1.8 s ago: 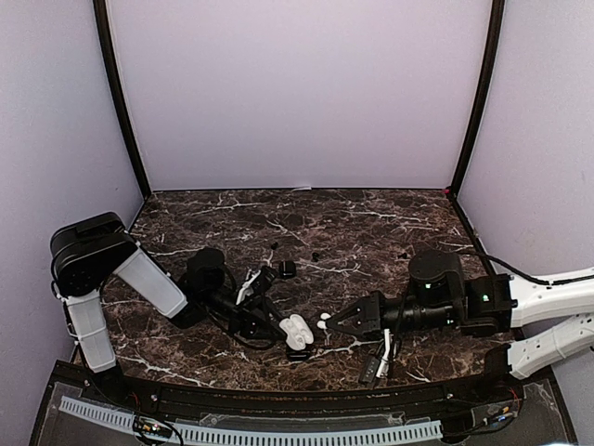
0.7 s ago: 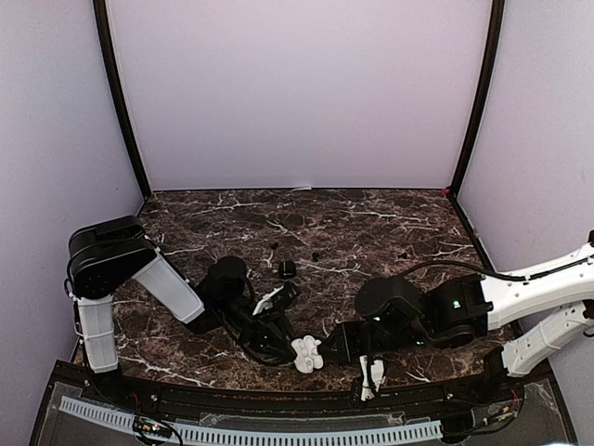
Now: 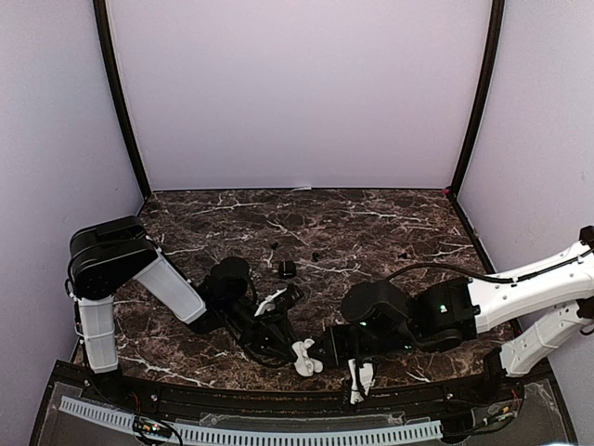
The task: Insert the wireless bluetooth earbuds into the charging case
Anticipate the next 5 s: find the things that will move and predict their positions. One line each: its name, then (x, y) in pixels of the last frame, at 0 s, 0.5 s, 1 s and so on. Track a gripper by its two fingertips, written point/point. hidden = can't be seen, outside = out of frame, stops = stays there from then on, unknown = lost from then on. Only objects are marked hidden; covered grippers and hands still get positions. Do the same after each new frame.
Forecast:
white charging case: (306, 358) (302, 365) (301, 370) (300, 370) (297, 351) (293, 341) (287, 337) (290, 332) (292, 328) (292, 321) (280, 300)
white earbud: (307, 345) (303, 351) (296, 358) (294, 363) (290, 346) (284, 337) (277, 336) (280, 331) (283, 328) hidden hidden
robot's left gripper: (301, 356)/(295, 359) (297, 364)/(291, 367) (296, 368)/(289, 371) (296, 367)/(288, 370) (291, 343)/(285, 349) (283, 341)/(277, 349) (281, 333)/(277, 343) (284, 324)/(283, 335) (285, 326)/(284, 336) (286, 329)/(285, 339) (283, 295)/(285, 303)
robot's right gripper: (311, 353)/(311, 353) (304, 360)/(304, 360) (302, 361)/(292, 363) (311, 351)/(298, 353) (313, 338)/(307, 324) (327, 295)/(332, 287) (313, 316)/(313, 316) (316, 305)/(316, 305) (297, 307)/(297, 307) (303, 332)/(303, 332) (336, 291)/(336, 291)

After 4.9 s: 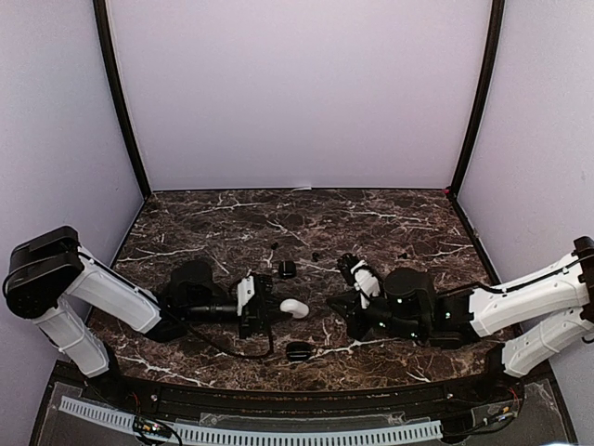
white charging case: (294, 308) (240, 274) (195, 247) (188, 255) (181, 264) (176, 269) hidden hidden hidden (176, 269) (176, 269)
robot's left gripper: (287, 302)/(289, 311) (229, 247)/(235, 250) (184, 251)/(189, 249) (173, 262)/(178, 260) (161, 270)/(182, 259) (148, 268)/(173, 252) (184, 260)/(208, 253) (230, 269)/(256, 271) (253, 267)/(283, 272) (264, 266)/(294, 272) (272, 266)/(299, 273)
robot's right gripper: (329, 299)/(329, 299) (367, 241)/(367, 241) (378, 250)/(378, 250) (381, 245)/(381, 245) (382, 245)/(382, 245) (382, 245)/(383, 244) (357, 247)/(389, 241) (346, 251)/(378, 244) stops

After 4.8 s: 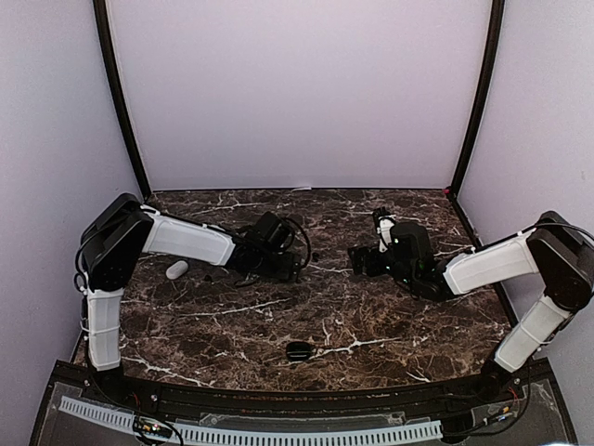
black charging case: (289, 269) (297, 282) (306, 295) (310, 303) stops
black earbud: hidden hidden hidden hidden (274, 246) (274, 246) (274, 246) (274, 246) (271, 283) (270, 296) (270, 306)
black earbud: (316, 256) (316, 256) (316, 256) (316, 256) (316, 256) (316, 256) (316, 256) (316, 256) (316, 283) (319, 294) (322, 303)
robot's left gripper: (268, 264)/(298, 270) (277, 270)/(294, 275) (297, 301)/(319, 310) (262, 249)/(291, 257) (255, 236)/(276, 242) (252, 222)/(262, 222) (266, 228)/(268, 227) (278, 233)/(281, 232) (274, 277)/(276, 276) (260, 296)/(264, 295) (205, 253)/(213, 249)
robot's right gripper: (349, 251)/(382, 244) (350, 250)/(382, 244) (349, 250)/(382, 244) (349, 251)/(381, 244) (345, 255)/(374, 246) (345, 243)/(356, 243) (325, 232)/(328, 234) (312, 237)/(317, 241) (308, 273)/(312, 275) (334, 288)/(339, 289) (403, 231)/(408, 238)

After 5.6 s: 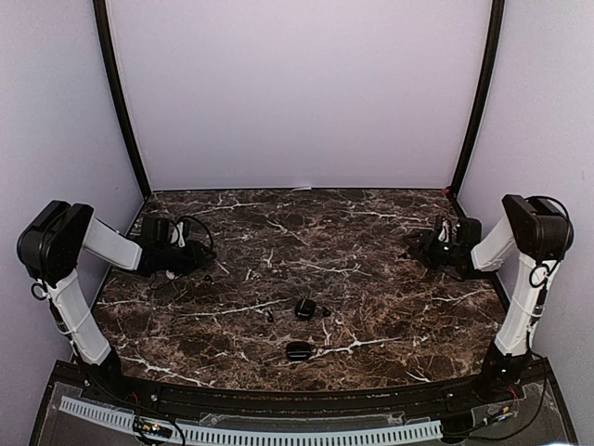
black earbud: (208, 278) (218, 292) (228, 307) stops
black earbud: (403, 256) (392, 262) (382, 269) (380, 270) (377, 273) (370, 280) (363, 288) hidden hidden hidden hidden
robot's left gripper: (207, 261)/(214, 256) (214, 272)/(222, 268) (226, 306)/(234, 302) (216, 293)/(228, 290) (218, 291)/(230, 290) (230, 279)/(240, 280) (238, 259)/(249, 261) (227, 265)/(246, 271) (222, 257)/(242, 263) (220, 254)/(239, 262) (226, 260)/(243, 268)
robot's right gripper: (404, 238)/(410, 248) (387, 253)/(393, 261) (366, 291)/(372, 298) (381, 257)/(391, 263) (380, 251)/(388, 258) (364, 280)/(370, 284) (352, 266)/(363, 261) (314, 307)/(328, 283) (306, 315)/(316, 292) (304, 319)/(312, 297) (312, 325)/(319, 306)

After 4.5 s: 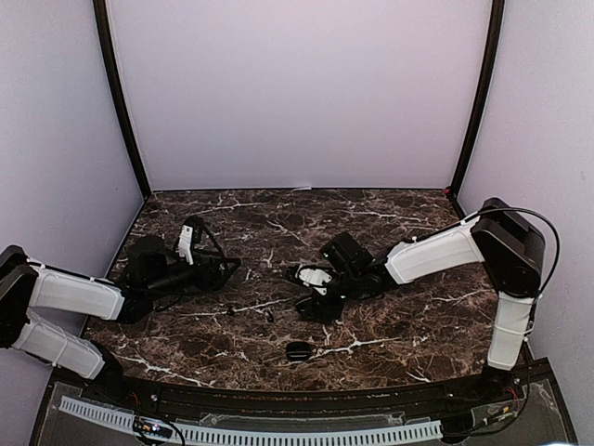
black charging case: (305, 308) (305, 309) (304, 310) (304, 310) (300, 306) (292, 301) (289, 298) stops
robot's left gripper: (220, 254)/(239, 262) (227, 260)/(243, 269) (231, 262)/(246, 270) (231, 262)/(246, 271) (249, 268)/(258, 276) (274, 288)/(274, 295) (278, 293)/(278, 297) (278, 292)/(278, 296) (278, 292)/(278, 295) (278, 293)/(278, 296) (276, 287)/(277, 291)
robot's right gripper: (304, 319)/(312, 298) (313, 325)/(319, 306) (308, 323)/(317, 301) (304, 322)/(311, 306) (302, 314)/(308, 299) (289, 308)/(296, 291) (284, 299)/(292, 281) (282, 302)/(290, 281) (281, 304)/(289, 283) (286, 312)/(299, 279) (302, 282)/(313, 256)

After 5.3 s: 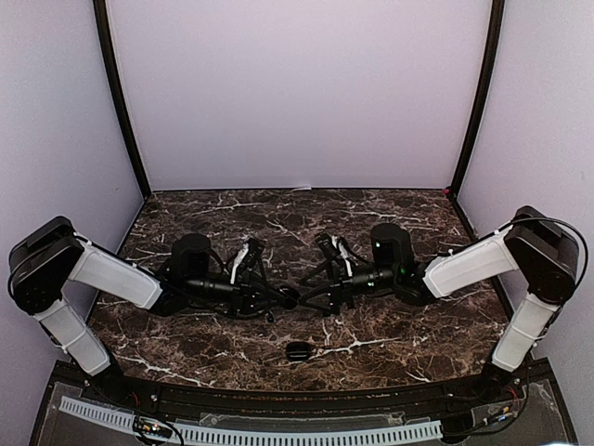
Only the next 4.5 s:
black charging case: (288, 297) (291, 304) (292, 304) (295, 301) (288, 293) (278, 293) (274, 290) stops
robot's left gripper: (281, 295)/(282, 300) (284, 302)/(284, 307) (286, 301)/(286, 306) (288, 301)/(288, 307) (279, 296)/(279, 302) (269, 295)/(269, 303) (264, 289)/(265, 298) stops
robot's right gripper: (301, 302)/(301, 283) (301, 302)/(300, 286) (297, 303)/(297, 288) (318, 281)/(320, 272) (341, 260)/(347, 251) (381, 233)/(393, 234) (376, 252)/(391, 253) (363, 276)/(377, 276) (357, 278)/(369, 277) (356, 279)/(367, 278)

